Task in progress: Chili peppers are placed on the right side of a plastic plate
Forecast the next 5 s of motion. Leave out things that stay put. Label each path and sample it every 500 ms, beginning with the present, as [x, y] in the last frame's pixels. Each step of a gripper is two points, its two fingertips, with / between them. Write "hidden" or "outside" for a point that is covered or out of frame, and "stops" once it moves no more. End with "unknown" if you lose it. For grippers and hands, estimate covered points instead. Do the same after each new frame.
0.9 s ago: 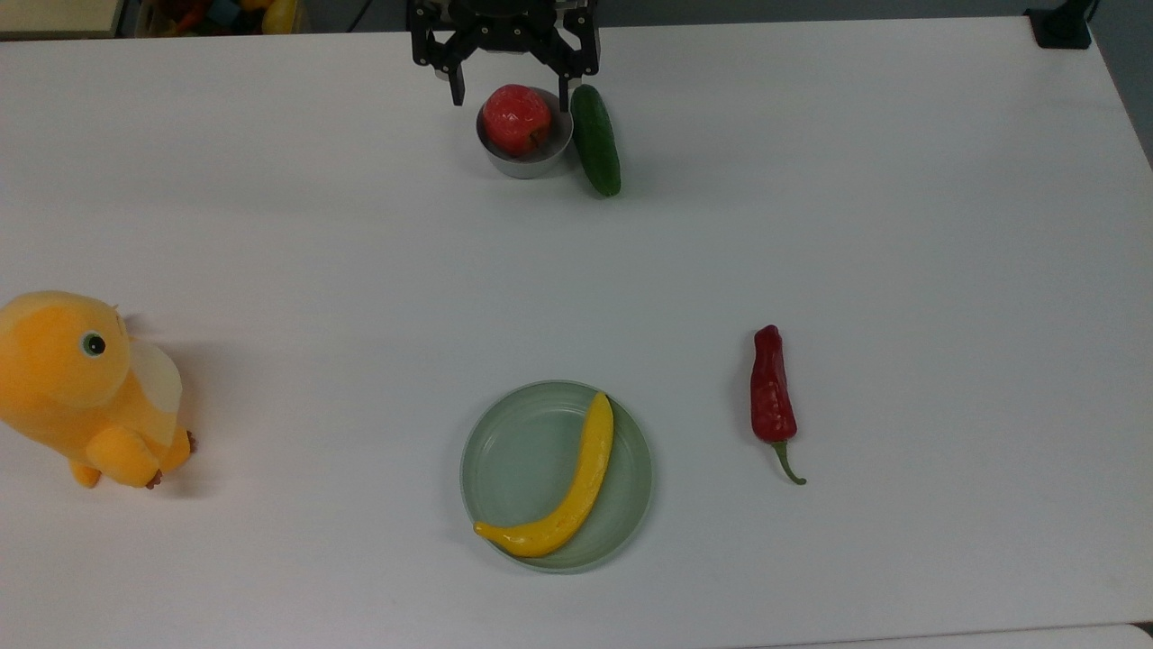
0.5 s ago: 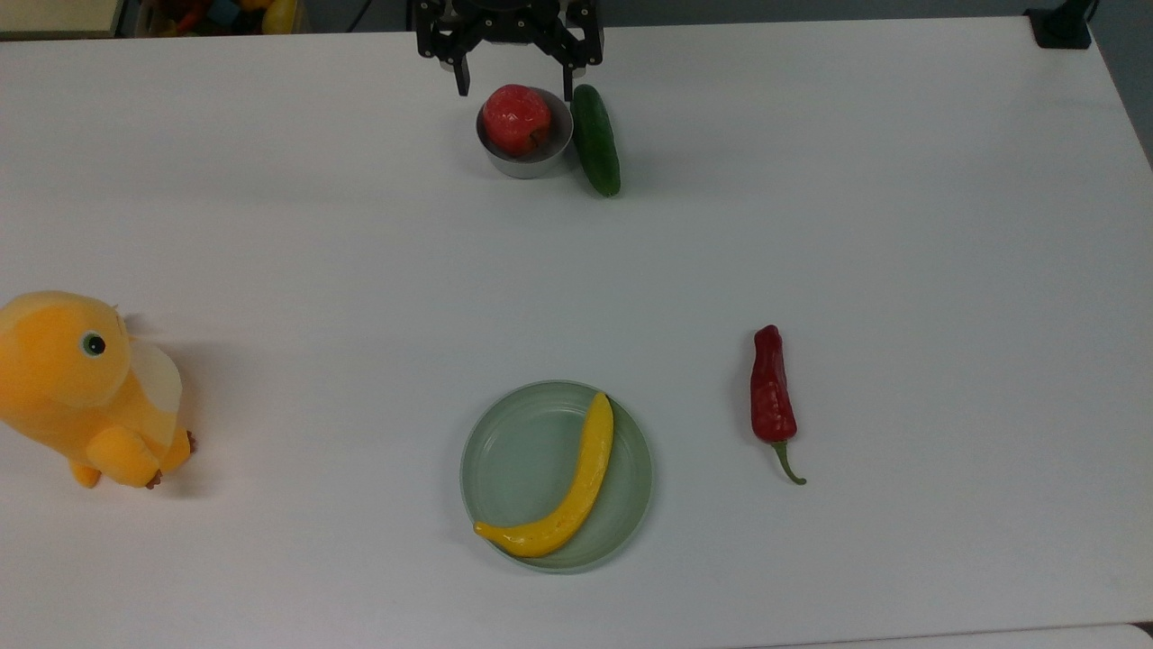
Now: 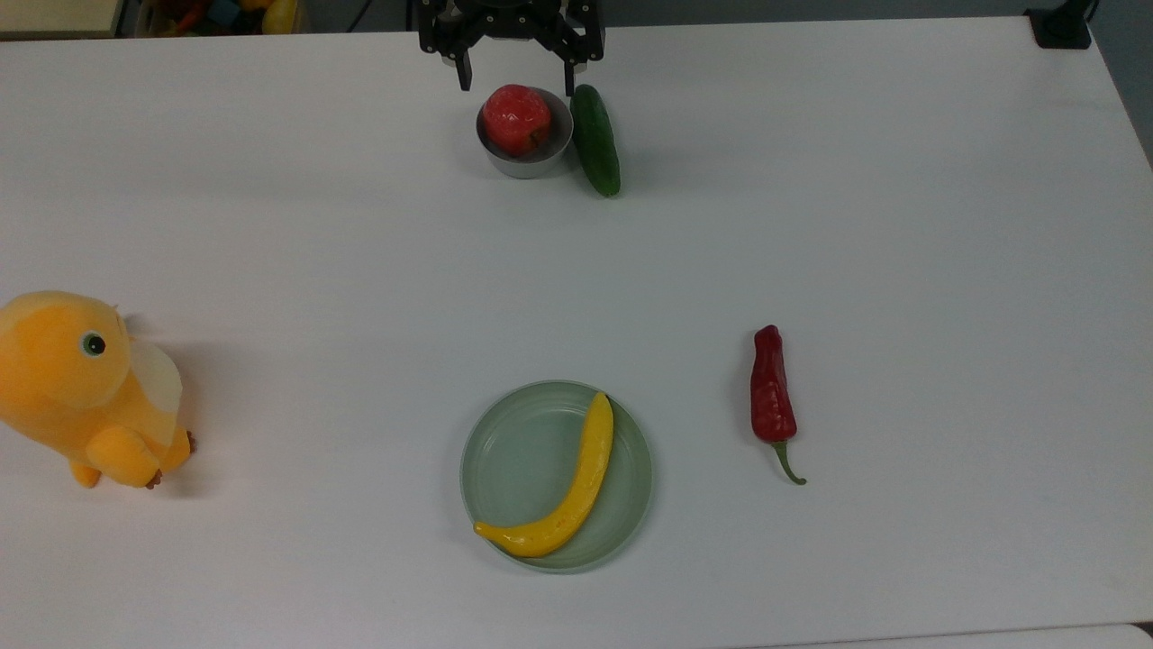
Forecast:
red chili pepper: [773, 398] [773, 398] [773, 398] [773, 398] [773, 398] [773, 398] [779, 402] [759, 395] [641, 363] [411, 387] [411, 444]
gripper: [468, 87]/[564, 93] [500, 142]/[594, 149] [538, 205]/[630, 209] [664, 307]/[753, 313] [717, 345]/[798, 353] [727, 365]/[807, 370] [764, 376]/[791, 376] [764, 375]/[793, 376] [620, 341]/[651, 344] [392, 361]/[423, 365] [399, 415]/[427, 417]

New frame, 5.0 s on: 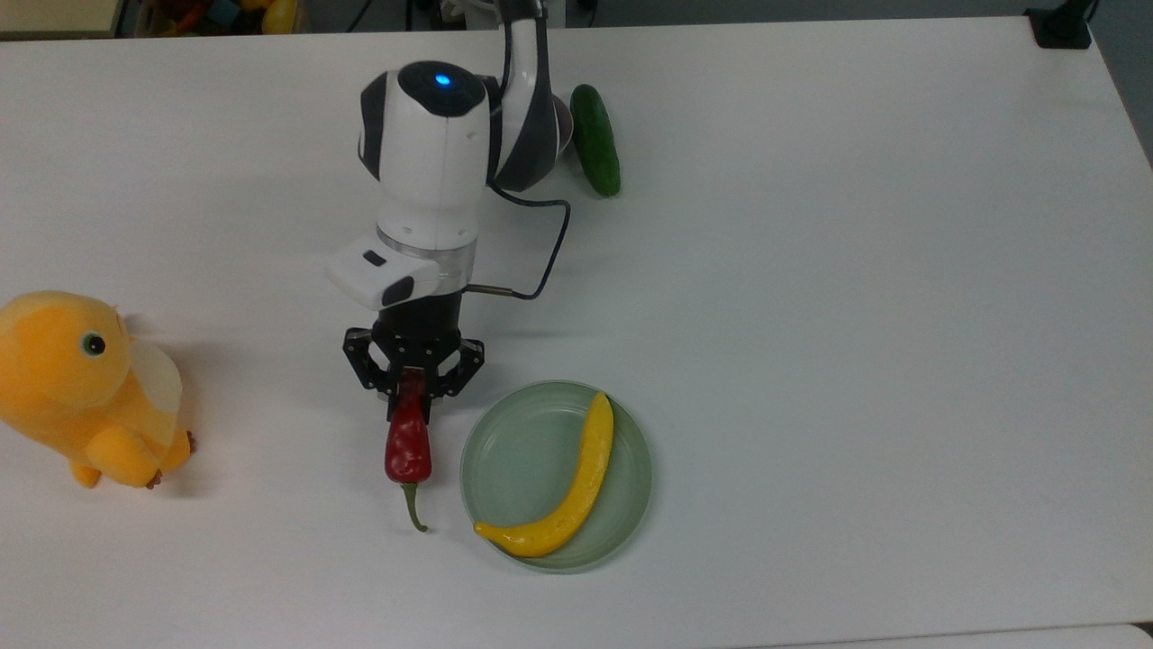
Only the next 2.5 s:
red chili pepper: [409, 442] [430, 464] stops
gripper: [395, 412]/[423, 415] [412, 434]/[448, 435] [397, 429]/[481, 430] [361, 327]/[453, 335] [506, 155]/[603, 154] [471, 127]/[567, 134]

